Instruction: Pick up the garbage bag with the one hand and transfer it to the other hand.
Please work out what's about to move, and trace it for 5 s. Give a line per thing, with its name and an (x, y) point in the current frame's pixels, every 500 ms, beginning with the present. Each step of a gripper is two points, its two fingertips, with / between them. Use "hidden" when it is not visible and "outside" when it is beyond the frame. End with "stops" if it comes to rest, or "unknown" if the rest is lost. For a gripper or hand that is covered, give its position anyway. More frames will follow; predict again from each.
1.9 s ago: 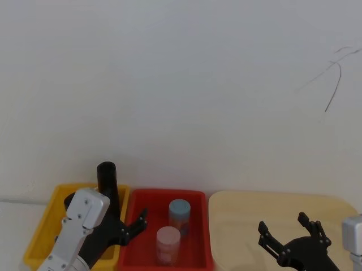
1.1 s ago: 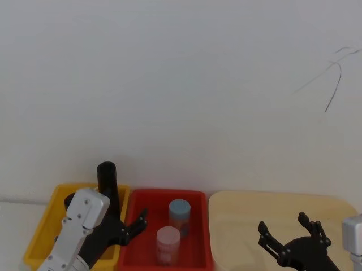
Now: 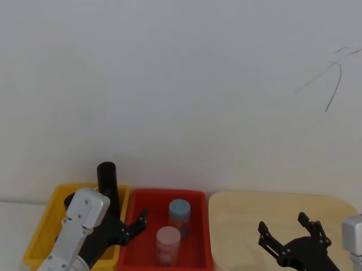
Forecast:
robot's left gripper: (110, 191)/(145, 211) (110, 191)/(145, 211) (110, 191)/(145, 211) (110, 191)/(145, 211) (110, 191)/(145, 211) (108, 193)/(142, 213) (84, 203)/(117, 227) (62, 211)/(93, 234) (45, 210)/(76, 229) (45, 210)/(76, 228) (57, 211)/(86, 229)

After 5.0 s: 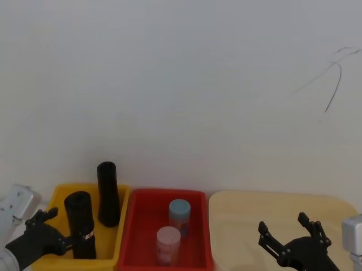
black garbage bag roll: (81, 226) (81, 226) (81, 226) (81, 226) (81, 226) (81, 224) (80, 214) (82, 196) (97, 178) (123, 180) (144, 183)
robot's left gripper: (58, 210)/(87, 228) (65, 206)/(94, 224) (69, 206)/(98, 223) (74, 206)/(102, 224) (76, 205)/(102, 221) (82, 208)/(97, 217) (83, 205)/(96, 212) (83, 176)/(96, 183) (97, 152)/(110, 158) (133, 159)/(146, 166) (148, 162)/(161, 170)

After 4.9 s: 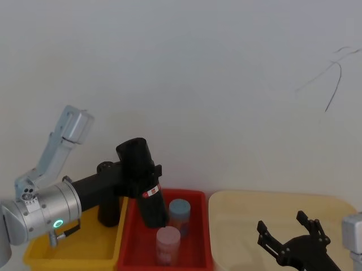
black garbage bag roll: (143, 182) (147, 184) (151, 185) (152, 185) (152, 185) (156, 187) (163, 190) (170, 193) (175, 196) stops
robot's left gripper: (147, 162)/(159, 169) (153, 163)/(165, 171) (154, 164)/(167, 171) (155, 164)/(167, 171) (155, 164)/(167, 172) (159, 165)/(172, 173) (167, 168)/(179, 176) (174, 170)/(187, 178) (179, 174)/(191, 182) (180, 175)/(192, 183) (179, 174)/(195, 185)
robot's right gripper: (259, 223)/(297, 213) (248, 222)/(284, 207) (226, 227)/(256, 206) (190, 235)/(216, 209) (166, 235)/(189, 209) (159, 231)/(182, 205) (156, 228)/(179, 202) (155, 225)/(178, 200) (156, 221)/(176, 199) (159, 216)/(171, 203) (159, 216)/(171, 203)

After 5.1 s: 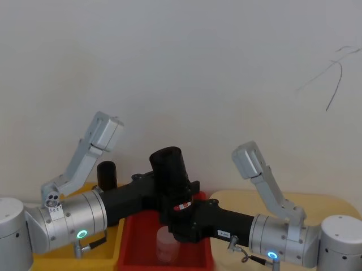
black garbage bag roll: (176, 194) (180, 189) (199, 178) (223, 177) (244, 185) (252, 231) (245, 235) (243, 237) stops
robot's left gripper: (177, 173)/(197, 186) (171, 173)/(198, 191) (154, 170)/(180, 187) (130, 164)/(155, 177) (99, 152)/(126, 162) (69, 144)/(100, 151) (59, 142)/(91, 149) (56, 141)/(89, 148) stops
robot's right gripper: (159, 216)/(171, 203) (163, 210)/(175, 198) (180, 196)/(193, 187) (205, 192)/(219, 184) (227, 200)/(242, 193) (247, 205)/(267, 199) (252, 209)/(283, 201) (245, 209)/(275, 199) (211, 212)/(239, 197) (178, 221)/(204, 203) (169, 229)/(194, 208)

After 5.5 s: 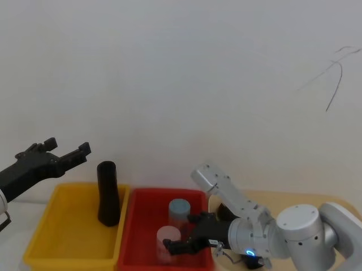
jar with pink lid: (168, 246) (168, 246) (168, 246) (168, 246) (168, 246) (168, 246) (170, 239) (173, 227) (175, 215) (200, 177) (234, 175)
robot's left gripper: (55, 141)/(88, 147) (55, 141)/(88, 147) (55, 141)/(88, 147) (55, 141)/(88, 147) (55, 141)/(88, 147) (55, 141)/(88, 147) (55, 141)/(88, 147) (55, 141)/(88, 147) (55, 141)/(88, 147) (58, 144)/(90, 151) (72, 154)/(103, 166)
robot's right gripper: (164, 243)/(187, 218) (163, 245)/(184, 220) (162, 247)/(183, 222) (160, 253)/(179, 228) (156, 253)/(175, 227) (153, 250)/(172, 225) (155, 245)/(169, 228) (156, 241)/(169, 224) (164, 209)/(179, 193) (189, 172)/(206, 158) (223, 170)/(241, 157)

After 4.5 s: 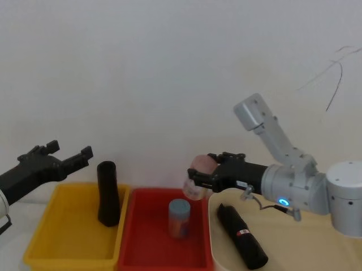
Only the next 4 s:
jar with pink lid: (200, 177) (234, 175) (253, 190) (268, 208) (282, 226) (297, 244) (297, 244) (297, 244) hidden
robot's left gripper: (58, 144)/(90, 151) (72, 154)/(103, 166) (93, 156)/(124, 169) (106, 158)/(136, 171) (110, 158)/(140, 172) stops
robot's right gripper: (189, 172)/(206, 158) (223, 170)/(241, 157) (242, 185)/(260, 173) (256, 206)/(274, 196) (261, 221)/(285, 208) (261, 223)/(288, 209) (252, 207)/(281, 193) (227, 186)/(258, 175) (213, 178)/(245, 169)

